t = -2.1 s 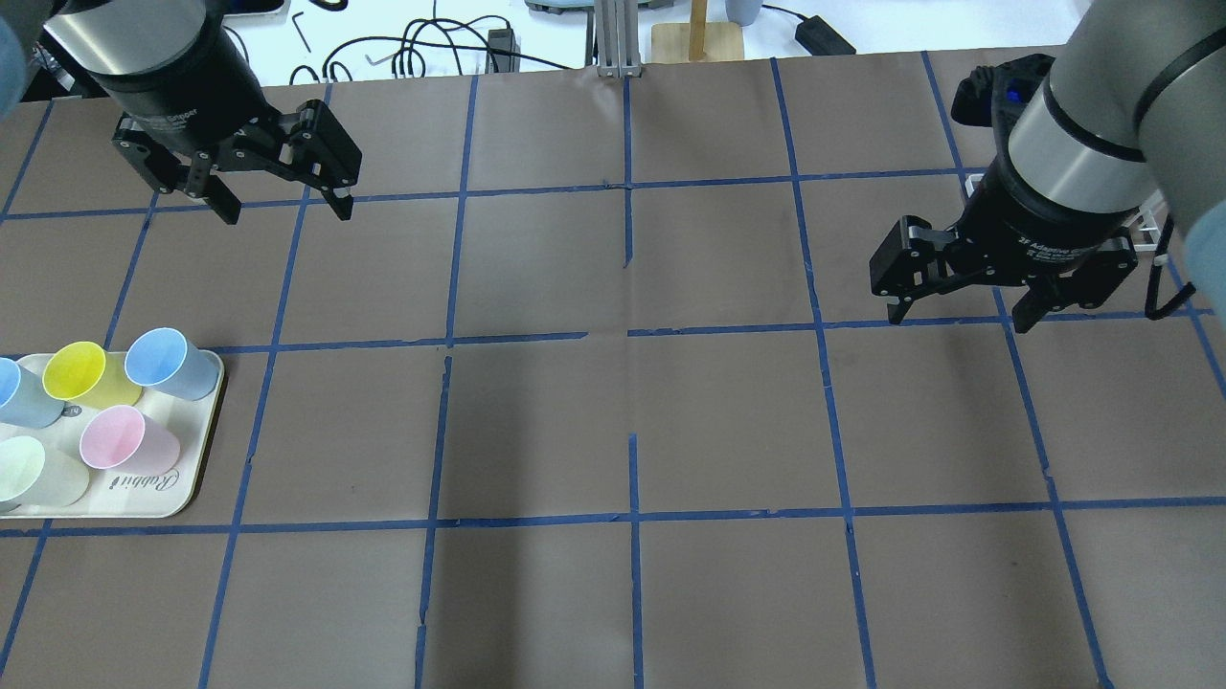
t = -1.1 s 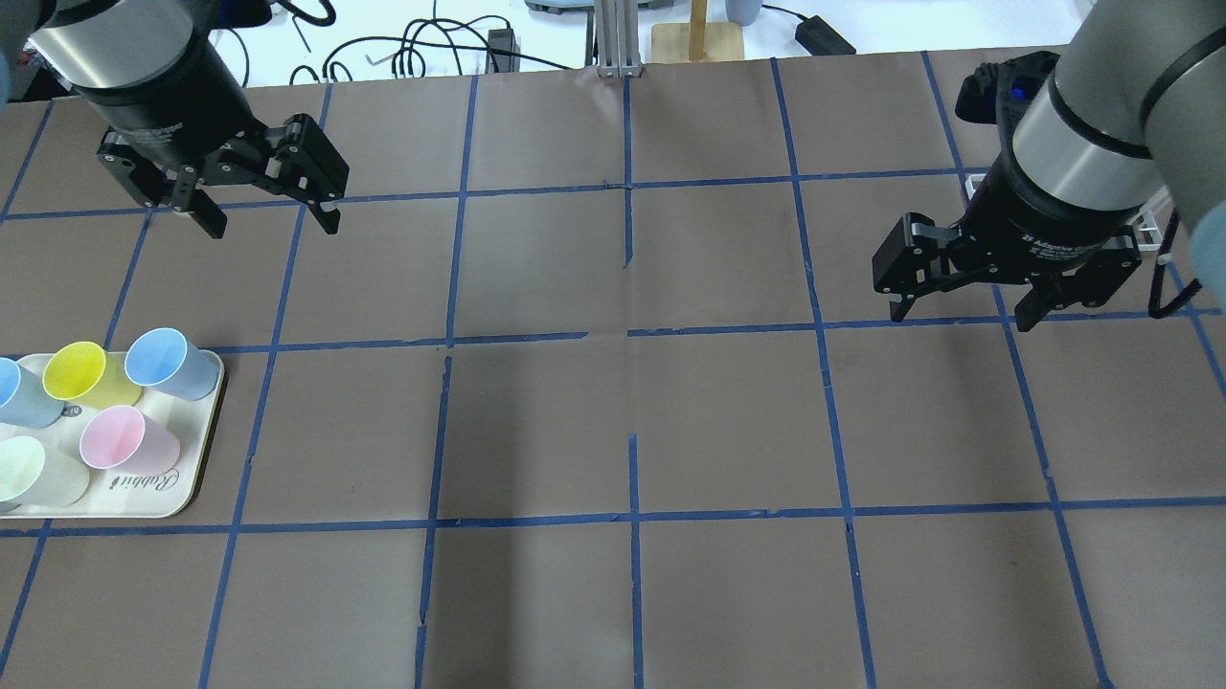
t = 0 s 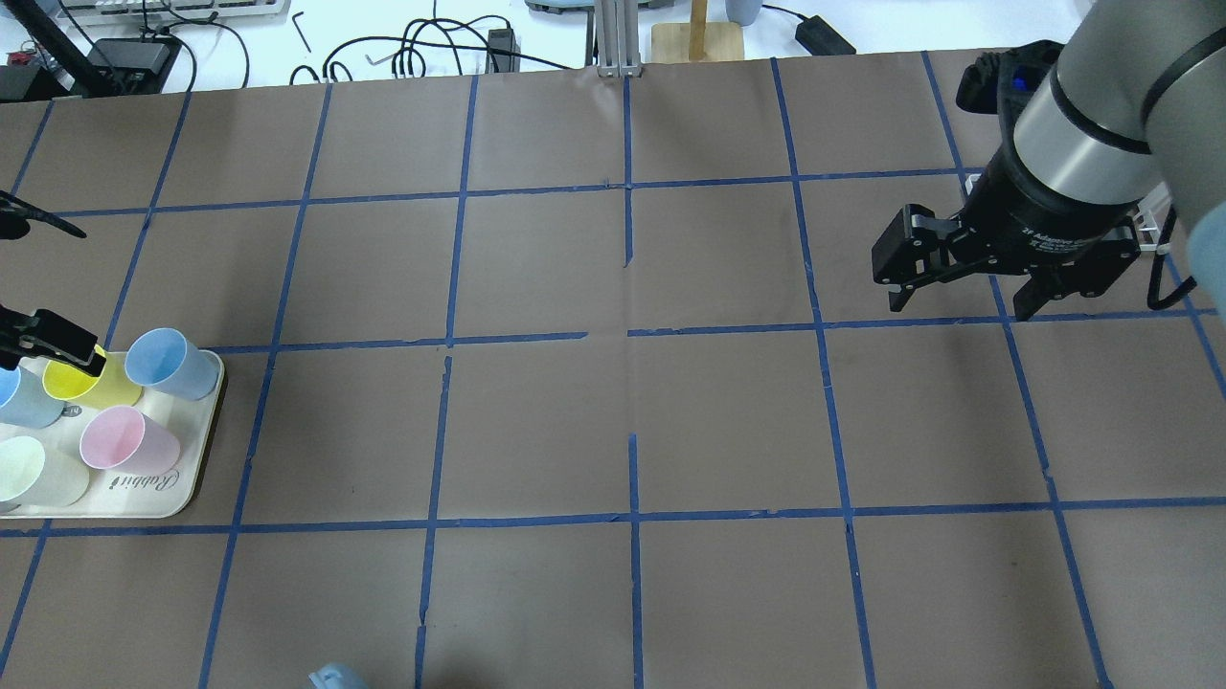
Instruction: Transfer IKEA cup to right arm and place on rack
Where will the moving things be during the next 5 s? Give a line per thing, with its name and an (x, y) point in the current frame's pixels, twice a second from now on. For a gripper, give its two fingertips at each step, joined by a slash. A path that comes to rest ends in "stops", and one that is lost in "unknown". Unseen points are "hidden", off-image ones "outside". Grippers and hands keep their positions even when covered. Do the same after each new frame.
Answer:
pink plastic cup: (128, 442) (128, 442) (128, 442) (128, 442) (128, 442) (130, 437) (140, 419) (152, 398) (202, 359) (332, 282) (510, 230)
robot's left gripper: (18, 359)/(96, 364) (31, 397)/(98, 410) (54, 413)/(113, 425) (66, 419)/(118, 429) (82, 426)/(119, 433) (95, 427)/(110, 429) (106, 433)/(107, 433) (95, 420)/(96, 421) (160, 367)/(161, 366) (299, 303)/(299, 302) (484, 259)/(484, 258)
robot's right gripper: (899, 301)/(1013, 310) (899, 302)/(1012, 311) (899, 302)/(1012, 311) (898, 302)/(1011, 311) (899, 302)/(1012, 312) (902, 303)/(1016, 313) (899, 306)/(1011, 316) (895, 314)/(1006, 324) (872, 305)/(979, 321) (803, 231)/(881, 290) (807, 51)/(815, 176)

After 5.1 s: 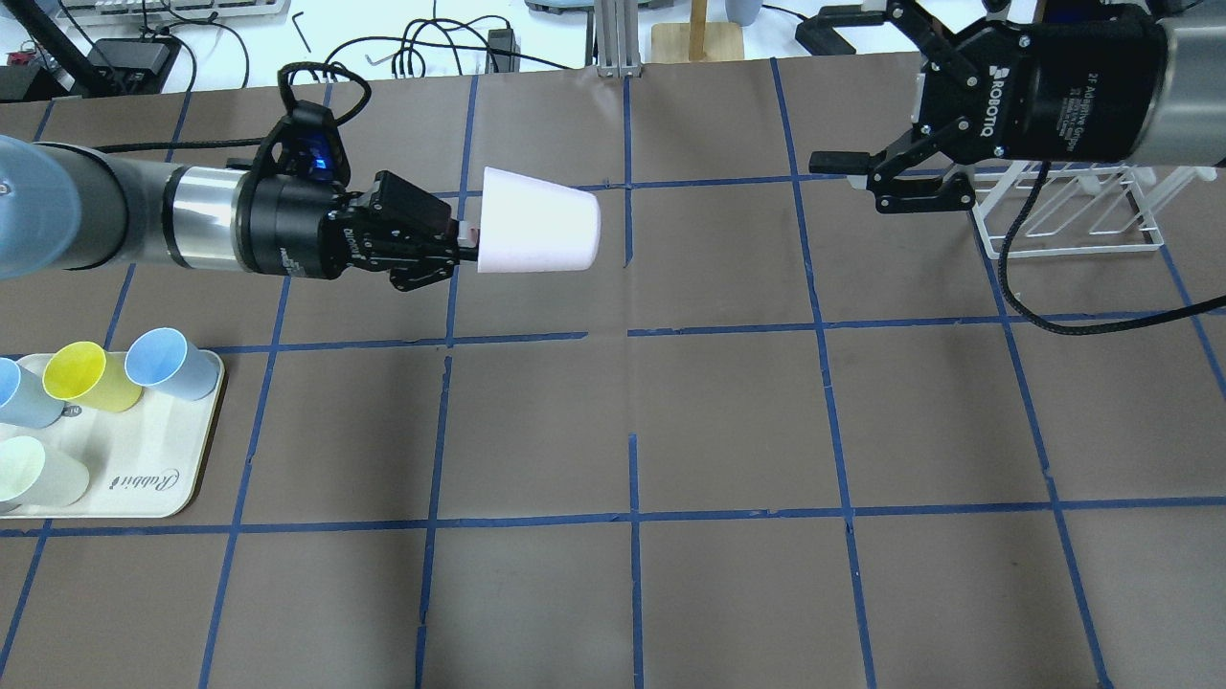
pink plastic cup: (538, 222) (613, 189) (665, 169) (671, 169) (677, 167) (689, 163) (693, 161) (688, 159) (688, 156) (690, 150) (701, 137)
robot's left gripper: (508, 251)/(508, 250) (610, 209)/(610, 207) (640, 202)/(640, 201) (644, 201)/(644, 199) (645, 201)/(645, 199) (660, 198)/(660, 196) (666, 198)/(666, 196) (666, 197)/(666, 195) (665, 206)/(666, 182) (639, 203)/(640, 161) (552, 240)/(557, 198)
robot's right gripper: (815, 27)/(810, 159) (814, 59)/(780, 182) (766, 138)/(760, 241) (752, 105)/(747, 222) (751, 92)/(741, 211) (731, 88)/(720, 211) (726, 88)/(715, 203) (717, 100)/(709, 191) (716, 99)/(709, 190) (718, 96)/(710, 185) (732, 83)/(721, 174)

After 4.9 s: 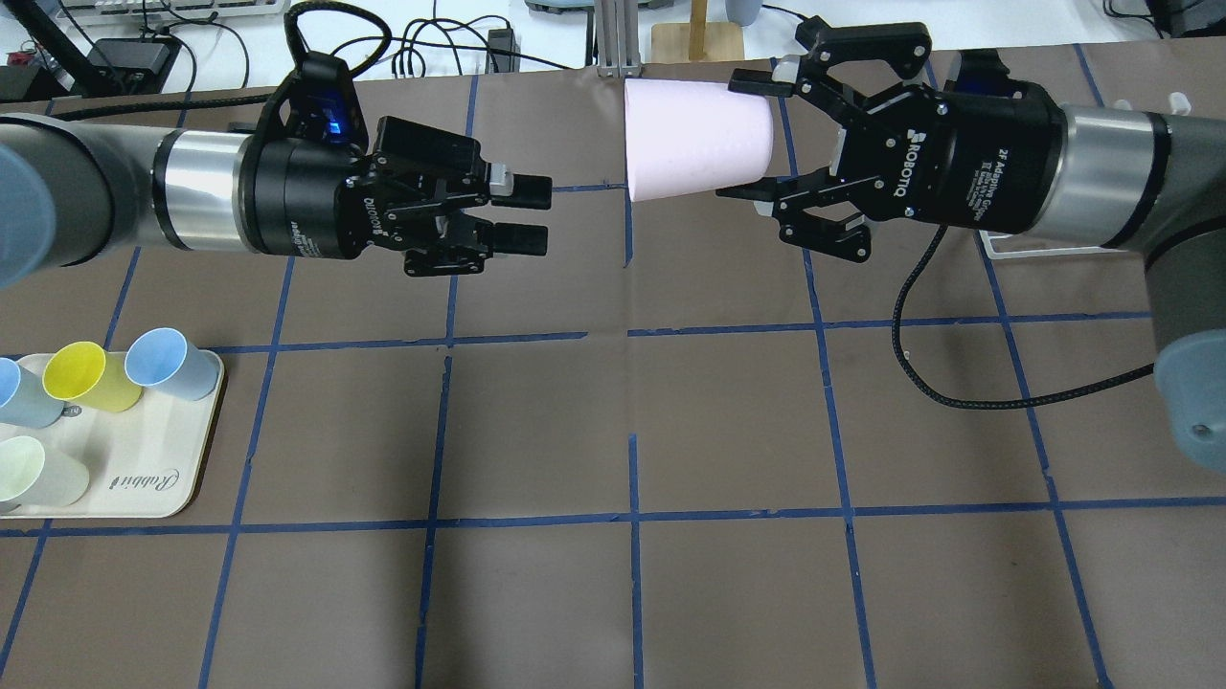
pink plastic cup: (697, 138) (727, 131) (774, 231) (879, 331) (980, 334) (1028, 275) (1058, 202) (1101, 190) (1114, 171) (1103, 183) (1095, 190)
robot's left gripper: (560, 234)/(563, 193) (487, 259)/(517, 222) (383, 254)/(445, 238) (282, 208)/(378, 213) (277, 196)/(374, 201) (257, 197)/(351, 200) (247, 196)/(344, 206) (251, 195)/(349, 205) (250, 206)/(348, 215) (257, 214)/(355, 217) (255, 215)/(354, 217)
robot's right gripper: (729, 85)/(718, 176) (766, 91)/(761, 176) (787, 182)/(808, 246) (866, 286)/(916, 320) (967, 310)/(1032, 311) (1013, 246)/(1078, 230) (1037, 183)/(1100, 162) (1086, 171)/(1146, 151) (1100, 152)/(1158, 135) (1092, 164)/(1146, 150) (1083, 172)/(1134, 159)

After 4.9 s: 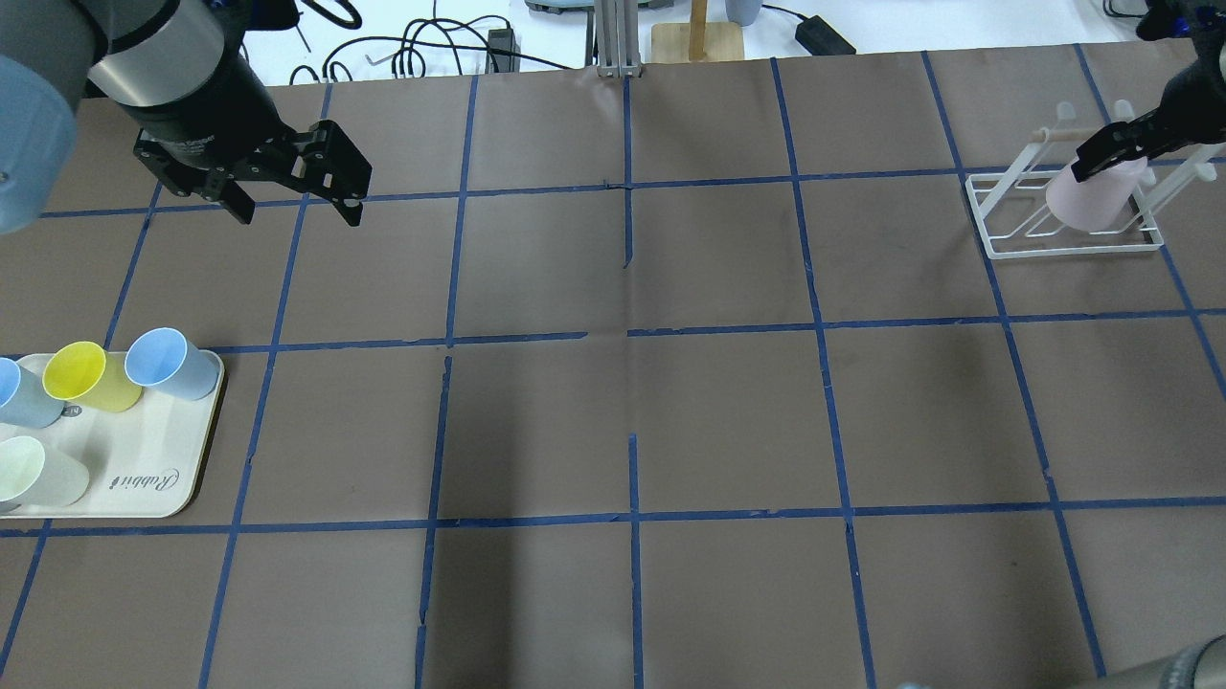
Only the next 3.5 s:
pink plastic cup: (1096, 189) (1091, 193) (1087, 203) (1069, 210) (1069, 211) (1069, 211) (1069, 211) hidden
robot's right gripper: (1084, 171)/(1136, 159) (1079, 175)/(1130, 162) (1077, 185)/(1127, 173) (1072, 192)/(1130, 179) (1079, 189)/(1153, 174) (1077, 198)/(1163, 196) (968, 226)/(1067, 237) (886, 285)/(996, 293)

